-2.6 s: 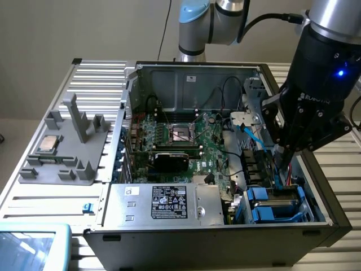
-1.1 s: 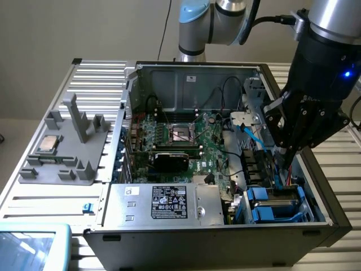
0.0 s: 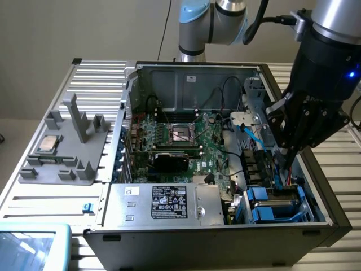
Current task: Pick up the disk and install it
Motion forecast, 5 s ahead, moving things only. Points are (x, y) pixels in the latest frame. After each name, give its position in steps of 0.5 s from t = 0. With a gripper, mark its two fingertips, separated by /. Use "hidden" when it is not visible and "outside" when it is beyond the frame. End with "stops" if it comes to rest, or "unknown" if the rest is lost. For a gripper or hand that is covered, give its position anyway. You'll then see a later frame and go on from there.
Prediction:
black robot gripper: (283, 169)/(287, 168) (284, 173)/(288, 171) (284, 174)/(288, 173) (284, 174)/(288, 172) (284, 177)/(288, 175) (285, 182)/(289, 180) (285, 186)/(289, 184) (284, 187)/(288, 185) (282, 190)/(286, 188) (280, 192)/(284, 190) (280, 194)/(284, 192)

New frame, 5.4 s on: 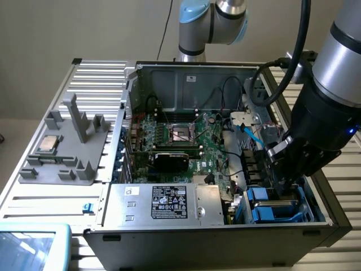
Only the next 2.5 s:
black robot gripper: (279, 196)/(283, 194) (284, 195)/(288, 192) (288, 194)/(292, 192) stops

